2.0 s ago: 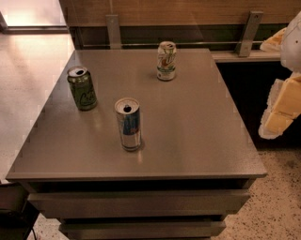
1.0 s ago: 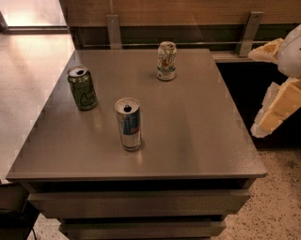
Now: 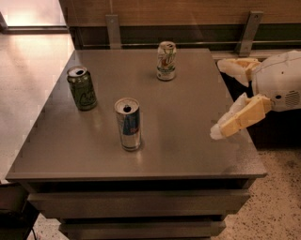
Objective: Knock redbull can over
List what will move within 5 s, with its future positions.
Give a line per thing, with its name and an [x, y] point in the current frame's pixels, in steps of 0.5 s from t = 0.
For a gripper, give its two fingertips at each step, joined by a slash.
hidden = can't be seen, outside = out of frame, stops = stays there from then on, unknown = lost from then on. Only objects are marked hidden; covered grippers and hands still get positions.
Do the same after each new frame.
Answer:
robot gripper: [213, 135]/[219, 64] [193, 128]/[202, 60] [189, 129]/[198, 62] [178, 138]/[190, 74] [168, 144]/[182, 81] [159, 149]/[174, 85] [150, 152]/[165, 88] [142, 153]/[157, 90] [134, 149]/[148, 93] [128, 140]/[138, 98] [125, 127]/[130, 106]

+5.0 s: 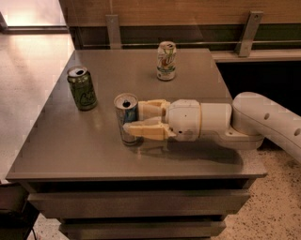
Red Bull can: [128, 119] [127, 120] [126, 120] [135, 113] [144, 105] [147, 105] [150, 109] [151, 115] [150, 122] [148, 130] [147, 133]
robot gripper: [125, 127]/[130, 106] [124, 127]/[129, 107] [123, 128]/[128, 108] [131, 120]/[135, 101] [141, 113]/[143, 94] [142, 112]/[145, 95] [142, 116]/[145, 99] [142, 122]/[145, 105] [141, 130]/[144, 112] [139, 139]/[143, 121] [139, 142]/[142, 123]

